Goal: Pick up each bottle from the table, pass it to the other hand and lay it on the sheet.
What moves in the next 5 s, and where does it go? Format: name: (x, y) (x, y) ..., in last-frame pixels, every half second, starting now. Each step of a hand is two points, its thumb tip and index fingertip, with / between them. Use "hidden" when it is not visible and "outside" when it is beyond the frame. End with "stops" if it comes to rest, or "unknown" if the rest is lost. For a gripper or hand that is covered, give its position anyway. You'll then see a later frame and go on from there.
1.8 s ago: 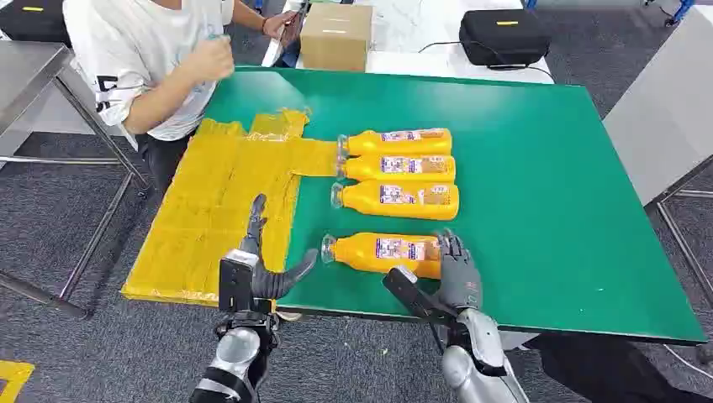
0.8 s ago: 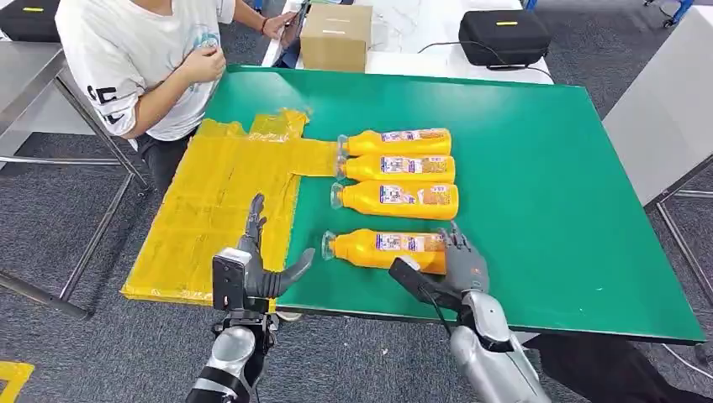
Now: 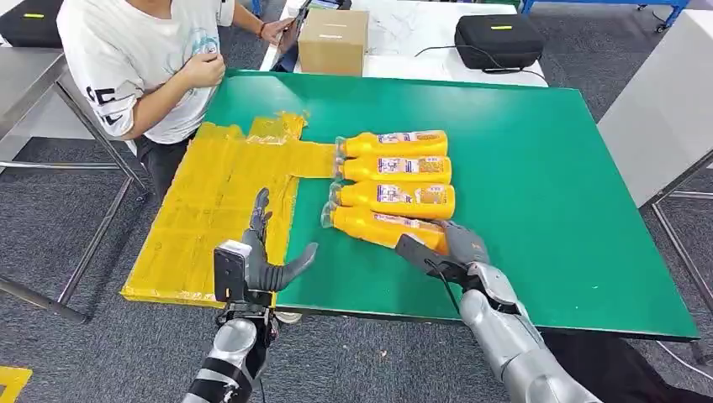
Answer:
orange detergent bottle: (391, 230) (361, 224) (336, 215) (312, 219) (290, 222) (279, 219) (272, 212) (265, 200) (248, 212) (232, 224) (226, 228)
orange detergent bottle: (394, 199) (396, 200) (398, 200) (400, 228) (403, 253) (408, 261) stops
left robot hand: (315, 244)/(266, 188) (311, 243)/(261, 190) (310, 243)/(260, 193) (321, 249)/(281, 196) (328, 253)/(295, 198) (317, 242)/(275, 195) (303, 235)/(260, 192) (274, 231)/(247, 186) (259, 239)/(243, 195) (243, 246)/(240, 203) (239, 250)/(243, 200)
right robot hand: (419, 247)/(436, 222) (390, 257)/(405, 225) (365, 265)/(384, 225) (341, 266)/(357, 228) (320, 271)/(335, 230) (312, 285)/(334, 229) (318, 277)/(356, 214) (347, 232)/(402, 173) (351, 224)/(405, 164) (354, 216)/(409, 155) (350, 214)/(403, 152)
human hand on the left: (216, 52)/(222, 59) (234, 57)/(240, 65) (296, 120)/(301, 136) outside outside (320, 216)/(337, 212) (261, 94)/(271, 107) (209, 39)/(217, 45) (207, 42)/(215, 48) (206, 44)/(213, 50) (201, 44)/(208, 50)

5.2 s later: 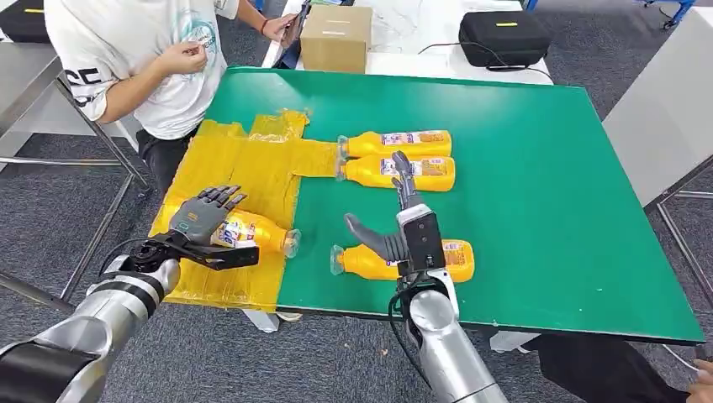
orange detergent bottle: (226, 228) (227, 229) (232, 216) (234, 219) (234, 220) (233, 220) (235, 178) (238, 114) stops
orange detergent bottle: (405, 259) (405, 259) (407, 260) (407, 260) (407, 260) (407, 260) (407, 257) (403, 247) (397, 234) (378, 224) (340, 215)
left robot hand: (241, 250)/(246, 196) (242, 250)/(248, 197) (241, 246)/(241, 199) (242, 245)/(241, 199) (242, 233)/(228, 188) (252, 229)/(221, 179) (263, 228)/(224, 176) (272, 228)/(234, 177) (275, 229)/(239, 176) (282, 229)/(246, 179) (295, 229)/(258, 185)
right robot hand: (346, 215)/(398, 153) (340, 217)/(389, 154) (335, 220)/(380, 157) (335, 222)/(380, 160) (354, 238)/(399, 178) (389, 262)/(421, 210) (405, 266)/(433, 221) (417, 263)/(442, 224) (423, 251)/(441, 219) (411, 247)/(425, 216) (371, 255)/(386, 214)
human hand on the left: (198, 43)/(205, 49) (196, 42)/(203, 48) (199, 42)/(206, 48) (201, 44)/(208, 50) (203, 45)/(209, 51) (199, 109)/(194, 125) (200, 155)/(188, 185) (194, 117)/(193, 141) (183, 159)/(178, 180) (176, 184)/(168, 203) outside

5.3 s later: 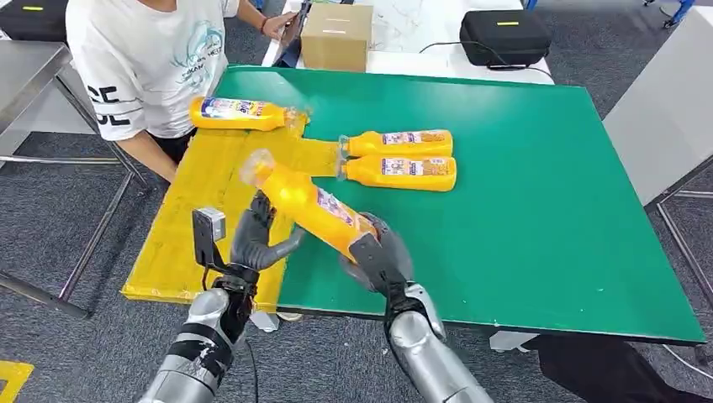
orange detergent bottle: (317, 210) (296, 210) (293, 215) (275, 198) (258, 181) (238, 194) (216, 226) stops
orange detergent bottle: (399, 173) (399, 173) (399, 173) (403, 173) (406, 174) (408, 207) (409, 262) stops
left robot hand: (302, 229)/(265, 189) (322, 232)/(295, 168) (320, 230)/(302, 175) (299, 216)/(279, 165) (279, 201)/(256, 154) (260, 215)/(249, 172) (243, 249)/(251, 208) (245, 249)/(253, 207) (247, 248)/(256, 206) (250, 247)/(258, 205) (254, 260)/(237, 195)
right robot hand: (348, 259)/(363, 214) (317, 262)/(338, 218) (305, 274)/(328, 224) (315, 253)/(351, 197) (324, 233)/(374, 170) (338, 219)/(394, 154) (355, 208)/(411, 146) (349, 212)/(401, 152) (343, 216)/(390, 158) (338, 220)/(380, 165) (352, 232)/(391, 175)
human hand on the left: outside outside (178, 178)/(170, 193) (257, 171)/(255, 189) (335, 164)/(340, 186) (364, 192)/(368, 215) (359, 244)/(356, 265) (298, 183)/(299, 200) (237, 122)/(242, 134) (176, 61)/(185, 69) (173, 61)/(182, 67)

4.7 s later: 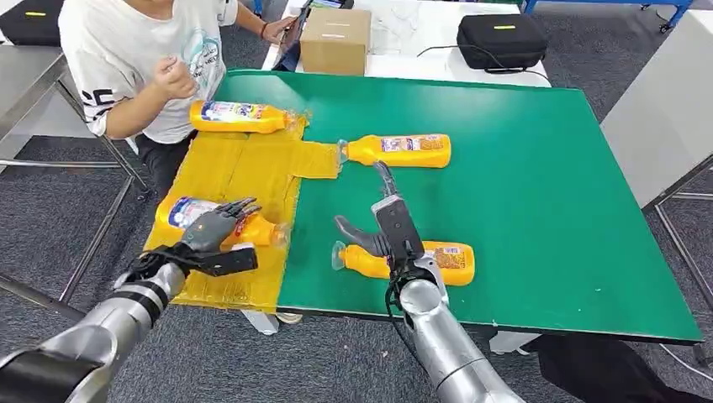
orange detergent bottle: (219, 220) (218, 222) (218, 222) (219, 203) (225, 156) (234, 135) stops
orange detergent bottle: (405, 260) (405, 260) (405, 260) (408, 256) (411, 249) (410, 249) (410, 244) (377, 228) (342, 212) (320, 199) (309, 203)
left robot hand: (246, 247)/(261, 207) (257, 259)/(237, 194) (261, 252)/(233, 189) (258, 238)/(224, 179) (257, 233)/(219, 176) (257, 233)/(220, 175) (256, 234)/(221, 175) (273, 233)/(241, 175) (292, 232)/(263, 176) (309, 236)/(281, 191) (314, 237)/(291, 188)
right robot hand: (338, 217)/(379, 163) (360, 236)/(397, 180) (381, 246)/(410, 193) (398, 255)/(420, 207) (411, 265)/(433, 223) (422, 267)/(441, 228) (429, 262)/(443, 230) (400, 257)/(413, 221) (368, 252)/(381, 210) (342, 250)/(359, 203) (329, 250)/(345, 205)
human hand on the left: (174, 58)/(183, 65) (170, 65)/(179, 71) (172, 110)/(169, 119) (191, 170)/(169, 190) (196, 132)/(189, 155) (192, 120)/(191, 138) (167, 137)/(169, 151) (170, 162)/(168, 175) (176, 189)/(168, 201) (165, 205)/(156, 220) (162, 208)/(154, 223)
human hand on the right: (296, 18)/(292, 34) (296, 15)/(292, 31) (296, 15)/(292, 31) (296, 16)/(292, 31) (296, 16)/(292, 31) (296, 16)/(292, 31) (296, 16)/(292, 31) (296, 15)/(292, 31) (295, 13)/(292, 30) (295, 13)/(292, 30) (300, 60)/(311, 65)

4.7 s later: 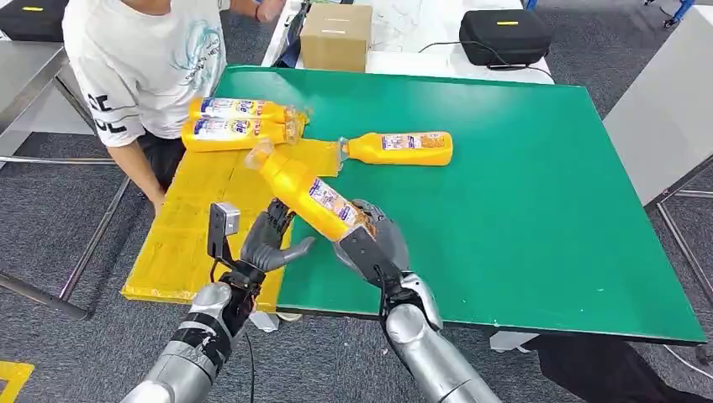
orange detergent bottle: (315, 199) (303, 206) (291, 213) (280, 216) (265, 212) (249, 197) (214, 200) (186, 213) (176, 221) (189, 223) (197, 221)
orange detergent bottle: (398, 149) (403, 162) (403, 200) (396, 253) (393, 253) (377, 258) stops
left robot hand: (313, 238)/(285, 194) (316, 236)/(295, 184) (316, 235)/(300, 176) (307, 230)/(287, 175) (292, 220)/(258, 177) (271, 213)/(235, 171) (239, 216)/(221, 173) (214, 225)/(208, 183) (206, 233)/(203, 193) (220, 241)/(224, 200) (235, 240)/(235, 194)
right robot hand: (338, 246)/(354, 200) (321, 253)/(338, 209) (306, 263)/(325, 218) (299, 274)/(324, 219) (299, 275)/(329, 206) (315, 246)/(356, 182) (332, 230)/(380, 168) (339, 225)/(389, 164) (340, 222)/(391, 161) (339, 221)/(387, 160) (338, 227)/(383, 165)
human hand on the left: (166, 201)/(158, 218) (158, 213)/(151, 227) (154, 220)/(147, 233) (158, 218)/(150, 233) (159, 214)/(150, 230) (159, 213)/(151, 229) (161, 208)/(154, 222) (164, 202)/(156, 215) (166, 198)/(157, 212) (167, 199)/(155, 212) (161, 200)/(145, 210)
human hand on the right: (281, 3)/(278, 11) (317, 110)/(339, 111) (337, 200)/(373, 200) (326, 236)/(360, 241) (313, 239)/(351, 242) (299, 248)/(338, 241) (236, 157)/(263, 158) (189, 71)/(196, 82) (179, 44)/(170, 62) (183, 60)/(174, 76) (181, 56)/(169, 72)
second person's hand: outside outside outside outside outside outside (671, 387)/(667, 373) (671, 384)/(670, 370) (672, 377)/(674, 364) (679, 369)/(678, 355) (695, 363)/(693, 344)

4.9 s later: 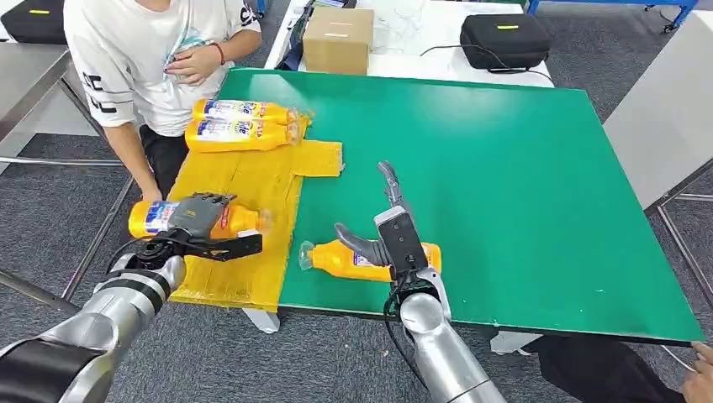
orange detergent bottle: (197, 220) (196, 221) (195, 222) (202, 207) (219, 173) (224, 158) stops
orange detergent bottle: (372, 260) (372, 260) (372, 260) (373, 260) (375, 252) (376, 240) (368, 234) (347, 208) (330, 204) (312, 206) (289, 223)
left robot hand: (233, 240)/(236, 196) (244, 237)/(232, 186) (255, 233)/(227, 176) (259, 225)/(225, 170) (263, 223)/(230, 174) (270, 225)/(240, 178) (278, 227)/(252, 176) (280, 222)/(250, 173) (287, 222)/(266, 173) (297, 223)/(272, 177) (300, 230)/(294, 173)
right robot hand: (336, 225)/(382, 163) (344, 237)/(385, 177) (351, 248)/(388, 192) (367, 266)/(395, 212) (385, 272)/(407, 226) (394, 268)/(416, 230) (391, 256)/(406, 226) (373, 257)/(389, 214) (354, 262)/(372, 214) (337, 262)/(353, 216) (314, 274)/(329, 225)
human hand on the left: (162, 199)/(146, 209) (159, 201)/(139, 211) (155, 202)/(132, 212) (156, 177)/(139, 219) (176, 151)/(169, 192) (169, 153)/(169, 186) (172, 185)/(164, 205) (170, 191)/(161, 210) stops
human hand on the right: (178, 55)/(166, 70) (191, 63)/(183, 80) (204, 71)/(199, 90) (203, 73)/(200, 93) (201, 74)/(199, 94) (202, 75)/(200, 95) outside outside outside outside outside

